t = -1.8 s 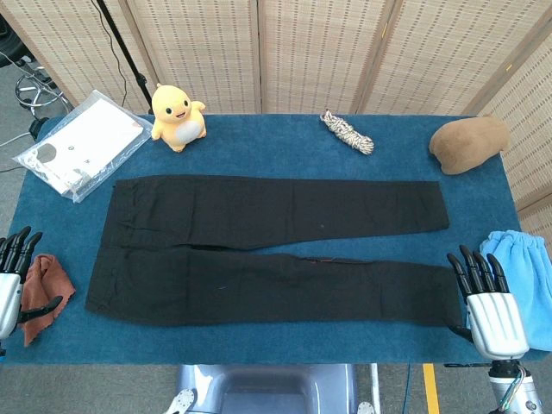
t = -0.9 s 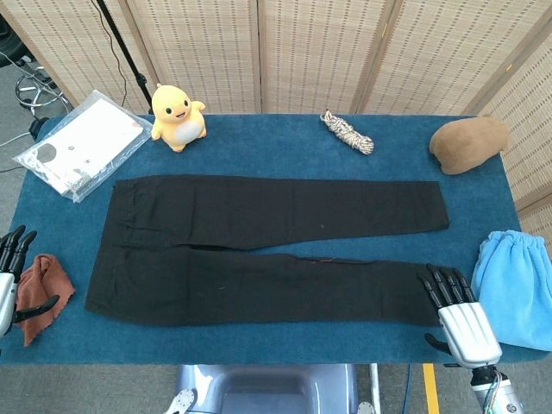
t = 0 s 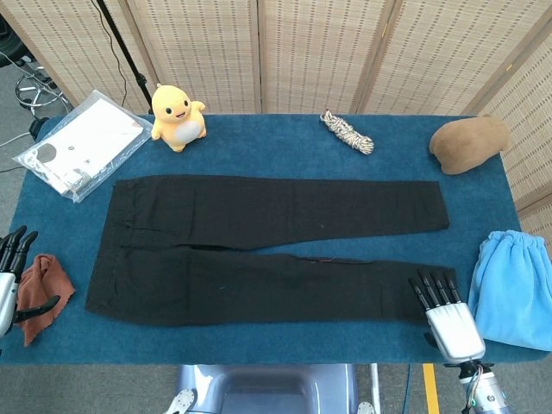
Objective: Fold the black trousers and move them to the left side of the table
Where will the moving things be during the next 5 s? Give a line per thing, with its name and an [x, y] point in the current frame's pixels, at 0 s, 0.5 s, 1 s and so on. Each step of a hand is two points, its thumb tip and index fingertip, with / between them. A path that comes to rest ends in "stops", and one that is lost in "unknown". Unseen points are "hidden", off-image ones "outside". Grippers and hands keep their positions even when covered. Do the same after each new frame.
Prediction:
left robot hand: [60, 297]/[37, 232] [59, 296]/[35, 232] [58, 294]/[34, 229] [56, 293]/[31, 228] [56, 292]/[31, 228] [61, 294]/[39, 230] [73, 309]/[70, 248] [89, 328]/[103, 273] [100, 321]/[116, 268] [106, 311]/[121, 272] [109, 304]/[120, 279]
right robot hand: [424, 333]/[410, 279] [423, 332]/[406, 281] [421, 329]/[406, 279] [418, 322]/[406, 276] [416, 314]/[407, 280] [412, 305]/[407, 287] [411, 301]/[406, 289] stops

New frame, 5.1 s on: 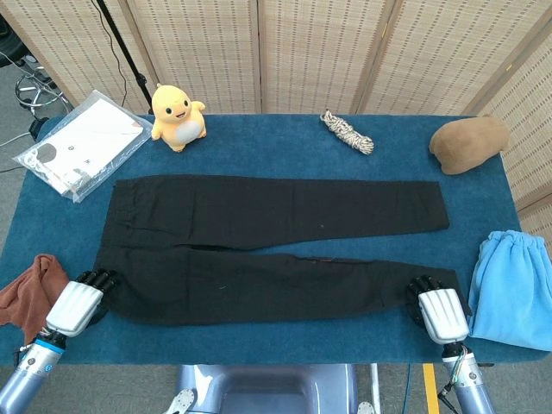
black trousers: [254, 250] [254, 250] [255, 247] [259, 237] [269, 224] [272, 217] stops
left robot hand: [110, 303]/[120, 280] [111, 298]/[116, 287] [112, 292]/[115, 281] [113, 272]/[115, 261] [122, 237]/[123, 225] [130, 216]/[131, 203] [132, 205]/[134, 192] [135, 198]/[136, 185] [135, 193]/[136, 180] stops
right robot hand: [411, 299]/[408, 287] [412, 299]/[408, 287] [413, 295]/[410, 283] [417, 274]/[416, 262] [416, 238]/[415, 227] [418, 217]/[418, 205] [417, 209]/[417, 198] [417, 204]/[418, 192] [415, 197]/[416, 185] [412, 194]/[413, 182] [407, 188]/[407, 176]

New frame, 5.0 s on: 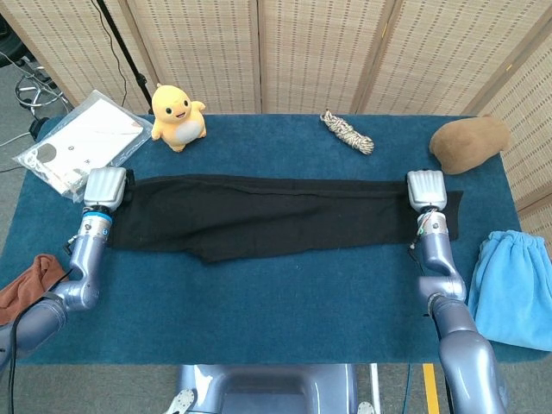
left robot hand: [133, 189]/[134, 176] [130, 188]/[130, 174] [128, 191]/[128, 174] [135, 205]/[137, 155] [139, 236]/[150, 180] [122, 263]/[132, 209] [121, 261]/[130, 212] [126, 257]/[132, 212] [132, 250]/[136, 204] [126, 242]/[133, 195] [123, 242]/[127, 213]
right robot hand: [407, 188]/[407, 176] [405, 185]/[406, 173] [405, 186]/[404, 161] [403, 191]/[400, 147] [403, 220]/[400, 165] [429, 264]/[426, 207] [448, 283]/[454, 224] [460, 294]/[473, 233] [461, 292]/[475, 233] [458, 294]/[474, 234] [455, 294]/[470, 235]

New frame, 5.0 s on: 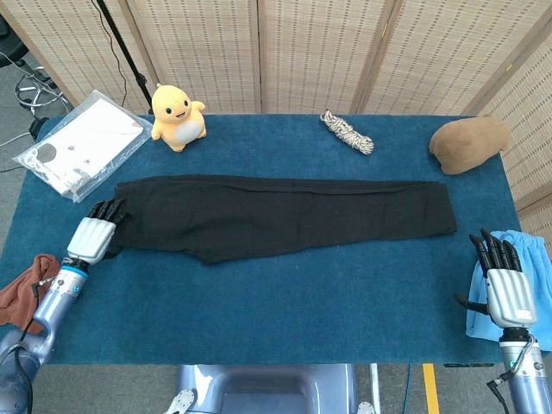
black trousers: [269, 214] [270, 215] [267, 216] [254, 217] [227, 227] [197, 239] [209, 242] [229, 240] [251, 235] [264, 233] [270, 232]
left robot hand: [123, 242]/[127, 213] [123, 230]/[128, 215] [117, 225]/[121, 214] [81, 223]/[85, 211] [41, 231]/[46, 221] [19, 250]/[25, 241] [45, 244]/[55, 233] [120, 230]/[132, 219] [203, 219]/[211, 208] [258, 217]/[264, 208] [294, 214]/[300, 206]
right robot hand: [455, 294]/[470, 235] [454, 294]/[470, 235] [452, 295]/[468, 235] [448, 296]/[463, 235] [444, 298]/[459, 237] [444, 298]/[459, 238] [445, 297]/[461, 237] [449, 295]/[467, 234] [464, 288]/[482, 228] [472, 284]/[492, 224] [473, 283]/[496, 224]

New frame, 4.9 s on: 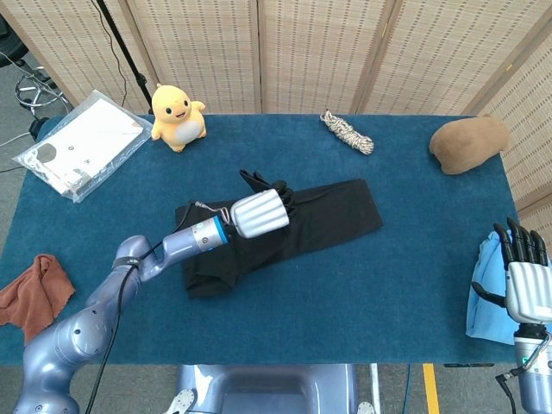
left robot hand: [288, 214]/[294, 205] [320, 216]/[326, 210] [336, 219]/[349, 207] [316, 210]/[330, 197] [268, 215]/[286, 200] [201, 242]/[226, 223] [177, 265]/[206, 243] [179, 269]/[202, 250] [193, 266]/[213, 248] [203, 259]/[220, 244] [210, 255]/[225, 245]
right robot hand: [473, 283]/[495, 224] [475, 282]/[499, 223] [480, 282]/[505, 223] [473, 286]/[493, 227] [463, 290]/[480, 231] [452, 293]/[467, 235] stops

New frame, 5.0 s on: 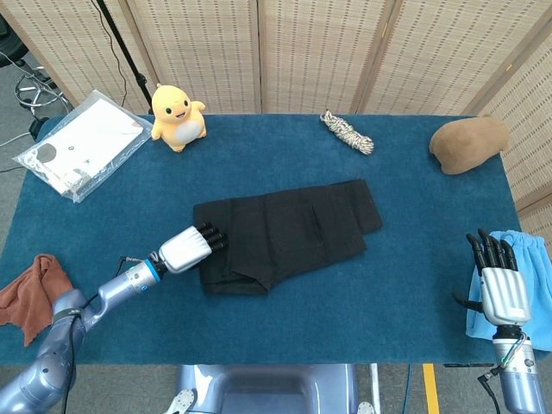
black trousers: [278, 235] [279, 235] [262, 236] [216, 249] [184, 257] [216, 250] [229, 248] [236, 245] stops
left robot hand: [210, 255]/[225, 245] [212, 253]/[222, 247] [190, 252]/[199, 246] [135, 262]/[145, 254] [105, 269]/[116, 261] [164, 248]/[173, 240] [231, 247]/[240, 241] [263, 242]/[270, 236] [274, 240]/[287, 227] [285, 235]/[309, 216] [186, 258]/[212, 236]

